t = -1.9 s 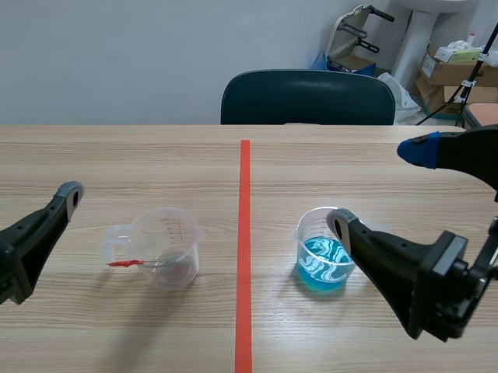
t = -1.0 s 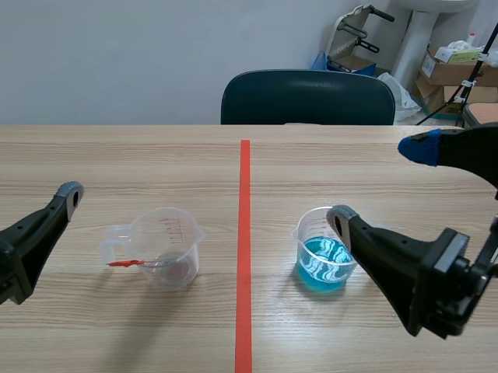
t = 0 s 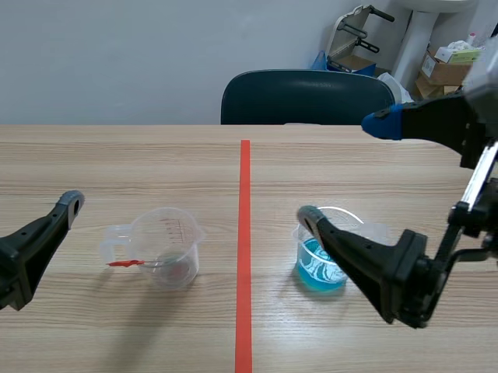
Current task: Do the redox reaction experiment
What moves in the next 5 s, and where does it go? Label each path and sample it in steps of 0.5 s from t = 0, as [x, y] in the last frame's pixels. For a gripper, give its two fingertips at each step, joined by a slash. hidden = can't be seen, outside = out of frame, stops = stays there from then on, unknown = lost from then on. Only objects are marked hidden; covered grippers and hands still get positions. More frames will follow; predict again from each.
metal strip with red tape tab: [144, 263] [144, 263] [144, 263] [144, 263] [143, 258] [143, 252] [142, 241] [139, 220] [138, 186] [138, 146] [130, 133]
robot's left gripper: outside/[70, 192] outside/[47, 211] outside outside outside outside stops
robot's right gripper: [318, 206]/[378, 127] [243, 231]/[286, 150] [183, 262]/[215, 180] [129, 285]/[155, 203] [122, 269]/[139, 213] [127, 241]/[128, 239] [128, 216]/[129, 215] [120, 184]/[121, 183] [116, 117]/[117, 116] [112, 56]/[113, 55] [99, 46]/[100, 45]

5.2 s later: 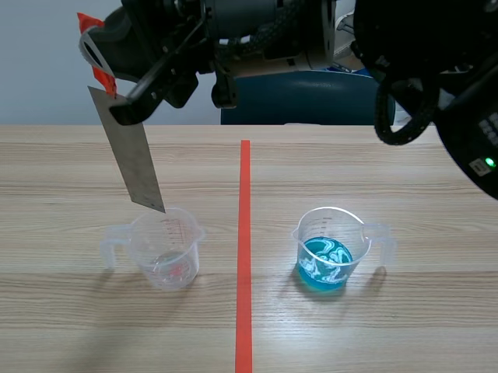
metal strip with red tape tab: [126, 132] [126, 133] [126, 133] [126, 133] [126, 133] [135, 130] [182, 118] [247, 133] [320, 138] [357, 143] [360, 147]
robot's right gripper: [99, 46]/[100, 45] [99, 46]/[100, 45] [99, 46]/[100, 45] [99, 46]/[100, 45] [99, 46]/[100, 45] [99, 46]/[100, 45] [153, 54]/[154, 53] [246, 56]/[246, 55] [338, 60]/[339, 59] [377, 60]/[377, 59] [377, 70]/[377, 69]

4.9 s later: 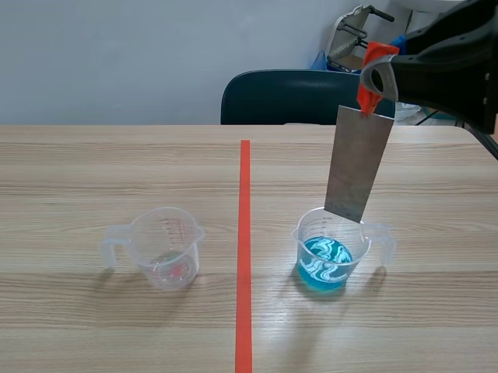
robot's left gripper: outside outside outside outside outside outside outside outside outside [42, 144]/[42, 144] [93, 135]/[93, 135]

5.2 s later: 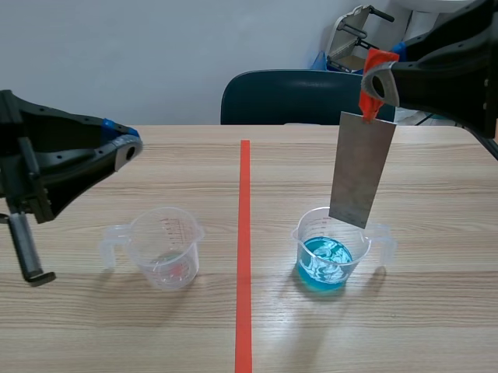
robot's left gripper: [132, 141]/[132, 141] [207, 162]/[207, 162] [268, 173]/[268, 173] [310, 185]/[310, 185] [288, 210]/[288, 210] [287, 210]/[287, 210] [261, 217]/[262, 219] [219, 197]/[252, 277] [217, 193]/[252, 272] stops

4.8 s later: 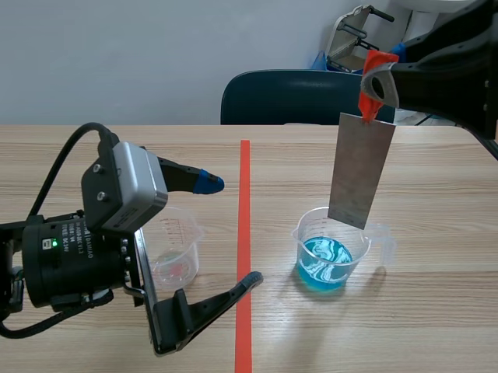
metal strip with red tape tab: [362, 154] [362, 154] [362, 154] [362, 154] [359, 152] [353, 157] [347, 173] [342, 188] [337, 204] [334, 221] [333, 225]
robot's right gripper: [377, 77]/[378, 76] [377, 77]/[378, 76] [377, 77]/[378, 76] [377, 77]/[378, 76] [378, 74]/[378, 73] [380, 83]/[380, 82] [368, 111]/[369, 110] [357, 134]/[358, 133] [348, 151]/[349, 150] [340, 187]/[341, 186] [339, 187]/[340, 186]

